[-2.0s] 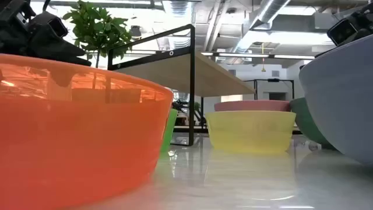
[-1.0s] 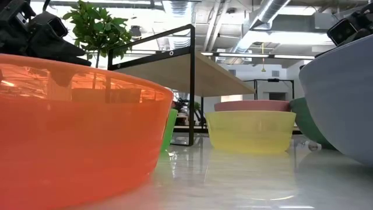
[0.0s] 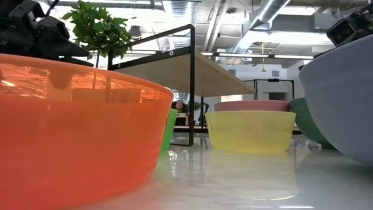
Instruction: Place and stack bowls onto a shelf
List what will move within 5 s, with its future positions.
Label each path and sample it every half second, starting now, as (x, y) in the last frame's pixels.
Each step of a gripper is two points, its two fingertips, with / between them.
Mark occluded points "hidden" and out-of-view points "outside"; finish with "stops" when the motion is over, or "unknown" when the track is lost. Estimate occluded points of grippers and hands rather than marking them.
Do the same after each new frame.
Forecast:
teal bowl: (335, 122) (335, 122) (335, 122) (335, 122) (335, 122) (335, 122) (337, 121) (339, 119) (335, 49) (252, 40) (231, 65)
robot's left gripper: (91, 65)/(88, 55) (97, 35)/(94, 22) (92, 3)/outside outside outside outside (102, 9)/outside (102, 10)/outside (102, 11)/outside (102, 11)/outside (101, 14)/(102, 2)
robot's right gripper: (306, 68)/(293, 77) (297, 69)/(287, 76) (295, 50)/(287, 66) outside/(292, 15) outside/(304, 8) (340, 75)/(342, 86) (331, 107)/(334, 109) (341, 117)/(341, 117) (334, 58)/(335, 59) (258, 48)/(258, 48) (239, 70)/(239, 70)

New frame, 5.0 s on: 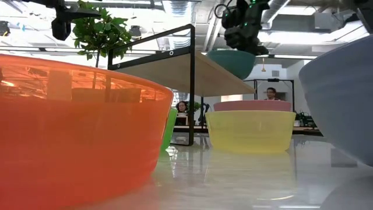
pink bowl: (253, 119) (253, 119) (253, 119) (253, 119) (259, 114) (265, 109) (271, 77) (246, 17) (233, 40) (231, 58) (233, 64)
translucent yellow bowl: (251, 132) (251, 132) (251, 132) (251, 132) (247, 132) (244, 133) stops
robot's right gripper: (239, 70)/(239, 70) (234, 73)/(237, 75) (240, 48)/(247, 53) (279, 40)/(286, 46) (268, 92)/(277, 97) (271, 116)/(274, 117) (290, 75)/(290, 75) (255, 29)/(256, 30) (241, 50)/(241, 51) (239, 63)/(240, 63) (235, 60)/(239, 63)

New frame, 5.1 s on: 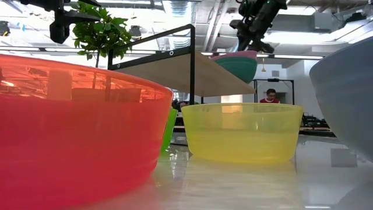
robot's left gripper: (100, 19)/(101, 7) (100, 19)/(101, 7) (100, 20)/(101, 8) (100, 21)/(101, 9) (99, 19)/(100, 7) (100, 20)/(101, 8) (100, 22)/(101, 7) (100, 23)/(101, 7) (99, 28)/(101, 13) stops
robot's right gripper: (231, 58)/(236, 62) (262, 46)/(265, 48) (257, 64)/(257, 64) (249, 63)/(250, 63) (279, 31)/(280, 32) outside outside outside outside (329, 30)/(330, 31) (262, 28)/(262, 28)

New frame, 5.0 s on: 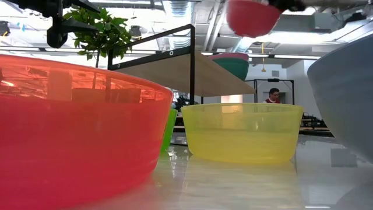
red bowl: (253, 17) (231, 42) (229, 61) stops
blue-gray bowl: (368, 99) (368, 99) (368, 99) (368, 99) (368, 99) (368, 99) (368, 99) (368, 99) (368, 99) (367, 89) (366, 72)
robot's right gripper: (262, 28)/(262, 28) (240, 50)/(240, 50) (237, 54)/(240, 55) (235, 41)/(239, 43) (232, 48)/(233, 49) (233, 54)/(233, 55) (237, 27)/(237, 28) outside/(311, 2) outside outside outside

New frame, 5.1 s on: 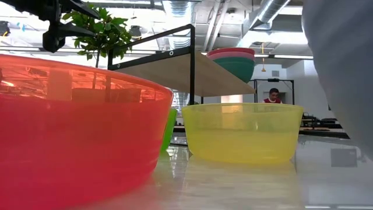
blue-gray bowl: (366, 69) (366, 69) (366, 69) (341, 31) (298, 4) (243, 16) (235, 42) (231, 55) stops
robot's left gripper: (96, 34)/(98, 19) (95, 36)/(98, 20) (93, 38)/(95, 22) (93, 39)/(95, 24) (92, 42)/(95, 27) (92, 43)/(95, 28) (91, 43)/(95, 29) (92, 43)/(95, 29) (92, 43)/(95, 29) (90, 46)/(94, 32) (86, 52)/(90, 38)
robot's right gripper: outside outside outside outside (278, 31)/(278, 31) (247, 29)/(247, 29) (243, 52)/(243, 52) (240, 51)/(245, 54) (253, 21)/(257, 27) (260, 47)/(263, 58) (254, 105)/(255, 110)

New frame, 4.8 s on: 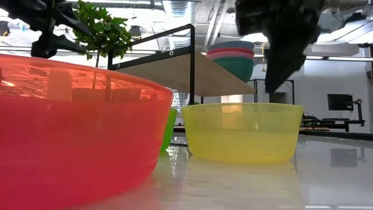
translucent yellow bowl: (242, 133) (260, 128) (267, 113) (232, 52) (201, 24) (187, 45) (185, 56) (182, 58) stops
robot's left gripper: (87, 51)/(91, 37) (84, 54)/(89, 40) (85, 55)/(89, 41) (85, 55)/(89, 41) (85, 55)/(89, 41) (85, 55)/(90, 42) (85, 55)/(90, 42) (71, 55)/(72, 37) (68, 73)/(70, 57) (17, 98)/(10, 88) (17, 118)/(17, 117)
robot's right gripper: (261, 92)/(261, 98) (249, 126)/(250, 130) (251, 126)/(251, 127) (258, 39)/(258, 39) (207, 36)/(207, 36) (196, 49)/(196, 49) (193, 43)/(197, 47) outside outside outside outside

